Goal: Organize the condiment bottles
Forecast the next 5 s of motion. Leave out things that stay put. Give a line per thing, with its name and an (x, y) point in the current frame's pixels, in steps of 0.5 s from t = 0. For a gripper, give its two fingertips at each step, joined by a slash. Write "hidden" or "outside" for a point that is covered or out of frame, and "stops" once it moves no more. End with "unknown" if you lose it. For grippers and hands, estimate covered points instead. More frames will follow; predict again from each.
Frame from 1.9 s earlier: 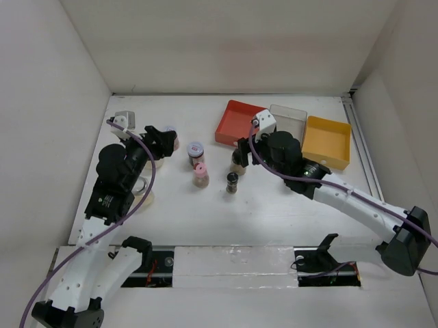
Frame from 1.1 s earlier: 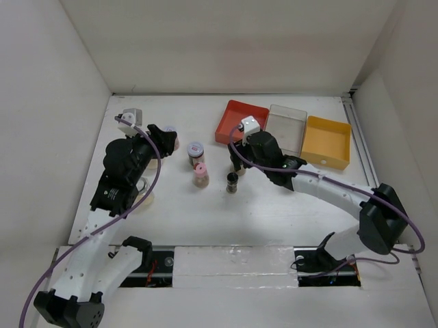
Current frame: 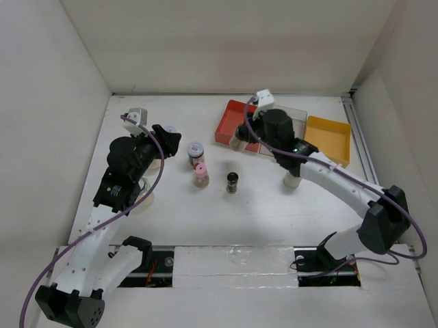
black-capped bottle of brown powder: (240, 138) (310, 99) (321, 114) (316, 125) stops
black-capped bottle of white powder: (294, 174) (294, 174) (294, 174) (294, 174) (294, 174) (294, 174) (294, 174) (303, 163) (335, 136) (344, 128) (339, 130)
robot's right gripper: (243, 125)/(248, 123) (318, 85)/(324, 86) (328, 102)/(333, 104) (321, 115)/(326, 116) (310, 104)/(329, 108) (288, 150)/(306, 151) (291, 161)/(304, 162) (299, 158)/(305, 159) (349, 113)/(355, 116) (362, 111)/(368, 115) (352, 111)/(357, 114)

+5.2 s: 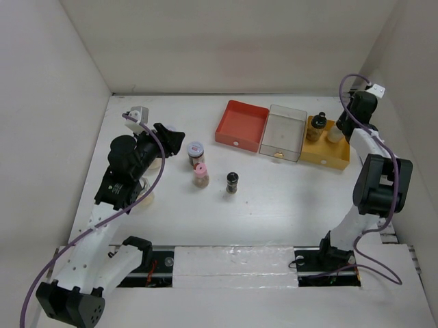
white-lidded sauce jar: (196, 154) (196, 154) (196, 154) (196, 154) (196, 154) (196, 154) (209, 143) (282, 105) (333, 143) (336, 145) (337, 149)
robot's left gripper: (171, 132)/(183, 132) (171, 132)/(183, 132) (171, 132)/(182, 132) (146, 134)/(159, 130) (143, 136)/(161, 129) (146, 136)/(164, 130) (147, 136)/(165, 130) (149, 136)/(167, 131) (152, 136)/(170, 131) stops
robot's right gripper: (349, 113)/(354, 116) (345, 110)/(354, 115) (332, 75)/(347, 79) (216, 134)/(228, 126) (185, 150)/(200, 137) (191, 153)/(203, 143) (193, 151)/(204, 142) (297, 97)/(315, 98) (336, 131)/(352, 138) (338, 137)/(353, 144) (333, 142)/(347, 149)

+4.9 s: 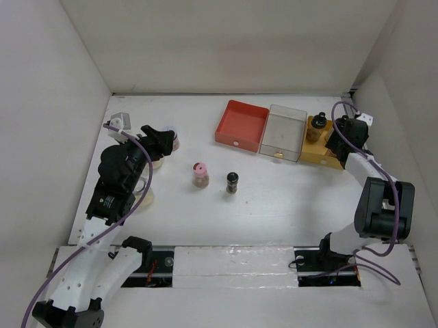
white-lidded sauce jar: (170, 138) (170, 138) (170, 138) (170, 138) (170, 138) (170, 138) (196, 119) (283, 113) (312, 134) (314, 145) (314, 146)
robot's left gripper: (154, 135)/(172, 131) (154, 135)/(172, 131) (150, 134)/(167, 130) (140, 134)/(157, 128) (142, 134)/(158, 128) (142, 134)/(159, 128) (146, 134)/(162, 129) (152, 134)/(169, 130) (155, 134)/(171, 130) stops
robot's right gripper: (333, 142)/(348, 149) (337, 127)/(355, 136) (258, 99)/(265, 97) (172, 127)/(184, 114) (169, 144)/(180, 131) (162, 142)/(171, 133) (182, 130)/(192, 122) (285, 106)/(301, 104) (314, 128)/(329, 131) (312, 134)/(327, 138) (311, 138)/(325, 143)

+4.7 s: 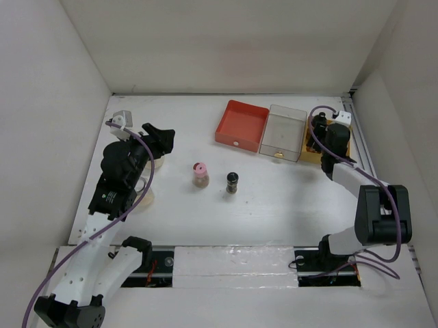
small black pepper shaker: (232, 182) (232, 182) (232, 182) (232, 182) (232, 182) (264, 125) (283, 117) (278, 114) (277, 115) hidden (277, 115)
robot's right gripper: (312, 135)/(327, 139) (310, 137)/(326, 142) (294, 118)/(304, 119) (224, 175)/(238, 160) (224, 186)/(232, 178) (253, 121)/(263, 118) (281, 114)/(291, 114) (275, 108)/(284, 108) (271, 111)/(285, 110) (265, 105)/(282, 102) (200, 174)/(211, 158)

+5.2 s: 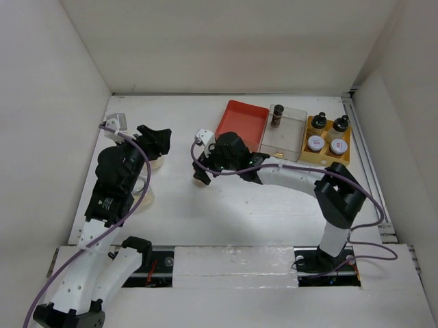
pink-capped spice bottle: (201, 175) (204, 168) (282, 105) (295, 119) stops
robot's left gripper: (152, 133)/(168, 129) (152, 133)/(168, 129) (153, 133)/(169, 130) (154, 133)/(170, 130) (155, 133)/(171, 130) (155, 133)/(172, 130) (153, 133)/(169, 129) (125, 136)/(141, 128) (128, 135)/(144, 128) stops
robot's right gripper: (193, 177)/(203, 161) (194, 170)/(201, 161) (281, 99)/(293, 98) (292, 113)/(303, 114) (291, 113)/(302, 114) (290, 113)/(304, 114) (282, 97)/(293, 95) (171, 158)/(179, 143) (144, 155)/(155, 138) (142, 158)/(153, 143) (138, 153)/(148, 142)

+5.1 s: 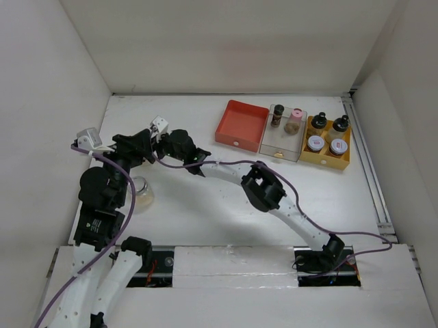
round glass jar: (150, 153) (182, 130) (217, 104) (225, 108) (233, 112) (240, 115) stops
round glass jar: (141, 192) (141, 192) (141, 192) (141, 192) (141, 192) (141, 192) (141, 192) (143, 191) (151, 184) (160, 177) (208, 135)
robot's left gripper: (131, 135)/(147, 128) (134, 134)/(151, 128) (138, 134)/(155, 128) (143, 134)/(161, 127) (146, 136)/(166, 128) (136, 151)/(161, 138) (128, 181)/(151, 163) (128, 198)/(149, 179) (126, 191)/(139, 178) (137, 183)/(152, 171) (202, 124)/(219, 118)
robot's right gripper: (140, 154)/(149, 143) (181, 147)/(191, 138) (218, 100)/(230, 93) (232, 111)/(245, 107) (233, 111)/(248, 106) (237, 100)/(256, 95) (244, 112)/(263, 106) (250, 107)/(269, 100) (248, 110)/(267, 103) (242, 115)/(260, 107) (267, 96)/(289, 89)

